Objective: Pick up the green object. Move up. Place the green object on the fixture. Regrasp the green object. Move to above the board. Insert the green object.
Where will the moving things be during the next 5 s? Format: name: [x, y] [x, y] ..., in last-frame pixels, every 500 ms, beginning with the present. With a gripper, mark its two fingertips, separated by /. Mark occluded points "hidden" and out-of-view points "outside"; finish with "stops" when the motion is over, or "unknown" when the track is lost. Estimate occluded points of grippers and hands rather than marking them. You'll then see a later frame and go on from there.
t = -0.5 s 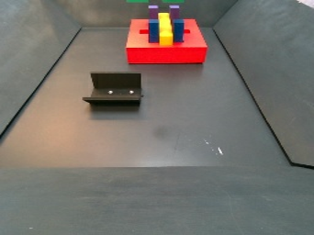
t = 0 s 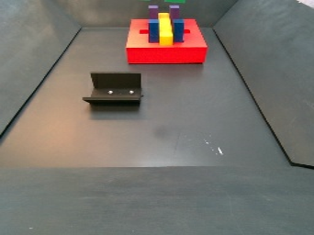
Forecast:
green arch-shaped block: [161, 0] [161, 0] [161, 0] [161, 2] [163, 5] [164, 9] [166, 12] [166, 13] stops

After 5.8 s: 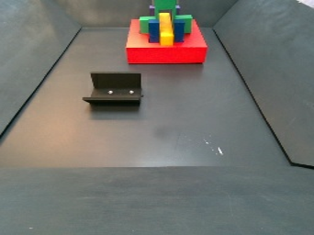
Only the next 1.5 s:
green arch-shaped block: [165, 18] [165, 21] [164, 24] [164, 26]
gripper: [158, 4]/[170, 3] [156, 5]/[168, 4] [156, 14]/[167, 13] [156, 18]/[168, 17]

